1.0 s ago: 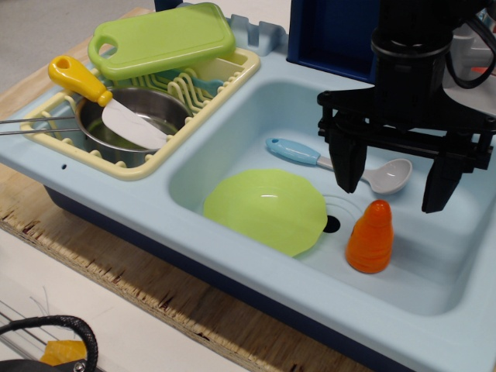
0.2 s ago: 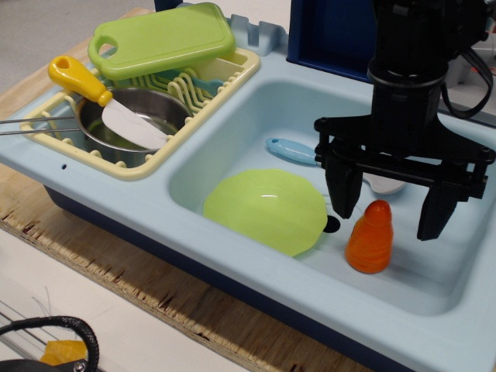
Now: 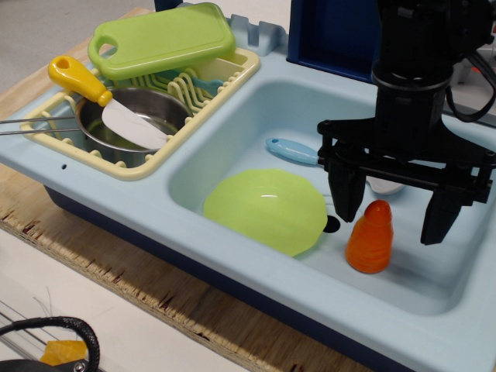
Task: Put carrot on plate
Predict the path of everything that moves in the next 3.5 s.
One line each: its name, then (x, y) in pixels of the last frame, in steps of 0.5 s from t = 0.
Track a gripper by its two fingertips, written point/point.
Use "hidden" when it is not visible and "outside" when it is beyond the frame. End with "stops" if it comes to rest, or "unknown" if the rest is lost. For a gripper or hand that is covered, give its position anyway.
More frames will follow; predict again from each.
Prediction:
orange toy carrot: (370, 239) (375, 243) (379, 246) (391, 202) (402, 171) (336, 153) (270, 134) (263, 174)
black robot gripper: (350, 221)/(428, 243) (355, 229)/(412, 246) (360, 238)/(395, 248) (372, 195)/(408, 204) (383, 164)/(419, 171) (314, 145)/(347, 150) (246, 126)/(275, 129) (239, 169)/(267, 171)

